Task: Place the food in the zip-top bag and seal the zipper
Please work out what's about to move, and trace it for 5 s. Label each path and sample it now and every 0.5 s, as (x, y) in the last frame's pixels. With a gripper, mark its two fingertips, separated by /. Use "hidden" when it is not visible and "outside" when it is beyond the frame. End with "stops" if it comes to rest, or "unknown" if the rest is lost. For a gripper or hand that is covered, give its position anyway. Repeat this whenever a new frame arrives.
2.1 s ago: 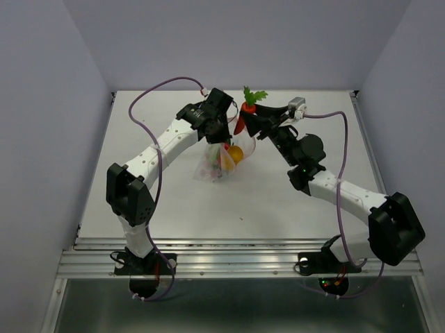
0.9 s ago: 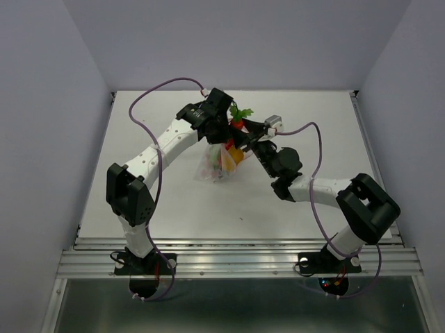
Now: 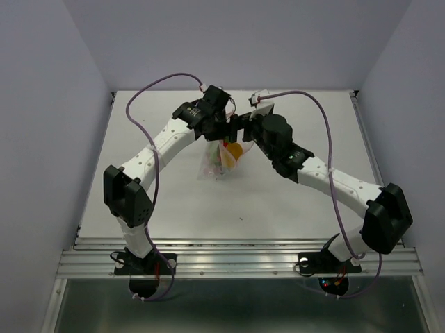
clear zip-top bag with pink zipper: (225, 151) (234, 148) (239, 154) (241, 155) (240, 157) stops
toy carrot with green leaves: (224, 150) (238, 139) (250, 149) (252, 151) (250, 153) (245, 151) (248, 152) (253, 150) (253, 152) stops
yellow toy fruit: (233, 153) (236, 159) (226, 170) (227, 172) (229, 173) (230, 173) (227, 173) (228, 169) (225, 167) stops
red toy pepper: (225, 149) (240, 153) (239, 162) (241, 164) (243, 165) (242, 164) (243, 166) (245, 165) (243, 166) stops
green toy cucumber: (216, 157) (243, 144) (254, 156) (255, 159) (256, 160) (253, 157) (257, 159) (259, 159) stops
robot's left gripper: (224, 138)/(224, 138) (233, 141)/(233, 141) (235, 145)/(235, 145) (238, 146)/(238, 146) (240, 147)/(240, 147) (240, 148)/(240, 148) (233, 149)/(238, 154) (226, 138)/(242, 155) (238, 110)/(254, 130) (248, 118)/(259, 137) (252, 121)/(261, 137)
robot's right gripper: (225, 123)/(248, 114) (265, 107)/(283, 95) (267, 145)/(269, 122) (261, 161)/(257, 135) (251, 152)/(249, 134) (249, 145)/(248, 142) (249, 142)/(249, 142) (253, 138)/(253, 138) stops

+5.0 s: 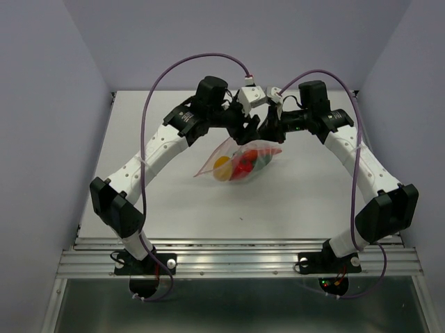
clear zip-top bag with pink zipper: (240, 159) (239, 160) (240, 158) (239, 158) (242, 155) (248, 151) (253, 145) (252, 139) (249, 121) (247, 93) (239, 111)
toy carrot with green leaves: (252, 154) (251, 153) (250, 151) (248, 152) (251, 151) (256, 149) (259, 147) (258, 145) (255, 129) (256, 102) (247, 113)
yellow toy fruit: (222, 169) (224, 170) (226, 170) (223, 169) (224, 167) (229, 162) (234, 156) (233, 147) (228, 124) (229, 92) (226, 116)
red toy pepper: (241, 169) (241, 169) (243, 167) (241, 167) (243, 165) (246, 160) (249, 156) (246, 152) (240, 132) (239, 100) (238, 118)
green toy cucumber: (260, 162) (260, 161) (259, 158) (258, 160) (261, 159) (263, 158) (264, 158) (260, 155) (252, 139) (249, 110) (242, 113)
robot's left gripper: (252, 121)/(260, 137) (257, 131)/(258, 133) (255, 129)/(256, 131) (250, 130)/(251, 131) (246, 132)/(247, 133) (235, 143)/(236, 144) (222, 152)/(224, 153) (210, 145)/(212, 146) (207, 126)/(209, 126) (210, 75)/(212, 75) (208, 129)/(209, 129)
robot's right gripper: (251, 137)/(251, 137) (251, 137)/(251, 137) (251, 133)/(251, 133) (249, 132)/(249, 132) (254, 129)/(254, 129) (263, 121)/(263, 121) (269, 113)/(269, 113) (275, 107)/(275, 107) (277, 96)/(277, 96) (274, 74)/(274, 74) (256, 120)/(256, 120)

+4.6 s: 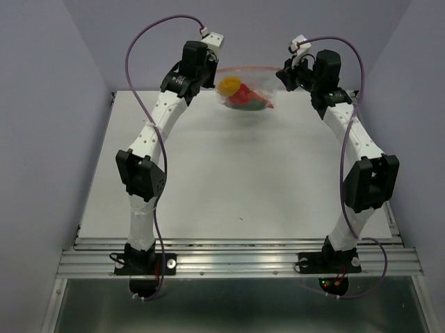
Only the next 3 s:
clear zip-top bag with pink zipper: (247, 87) (237, 117) (234, 138) (235, 150) (234, 157) (232, 160) (232, 160)
toy carrot with green leaves: (256, 97) (245, 116) (247, 133) (252, 143) (254, 148) stops
yellow toy fruit: (229, 86) (225, 123) (221, 145) (215, 154) stops
red toy pepper: (239, 94) (238, 124) (236, 143) (232, 153) (232, 157) stops
green toy cucumber: (248, 105) (240, 115) (241, 130) (246, 145) (249, 152) stops
robot's left gripper: (210, 76)/(212, 77) (208, 133)/(209, 134) (201, 140)/(202, 141) (184, 154)/(201, 156) (174, 150)/(197, 148) (164, 139)/(187, 132) (152, 150)/(175, 138)
robot's right gripper: (275, 73)/(275, 73) (254, 128)/(254, 128) (243, 156)/(243, 156) (231, 187)/(231, 184) (237, 217)/(228, 195) (228, 163)/(228, 136) (281, 122)/(306, 125)

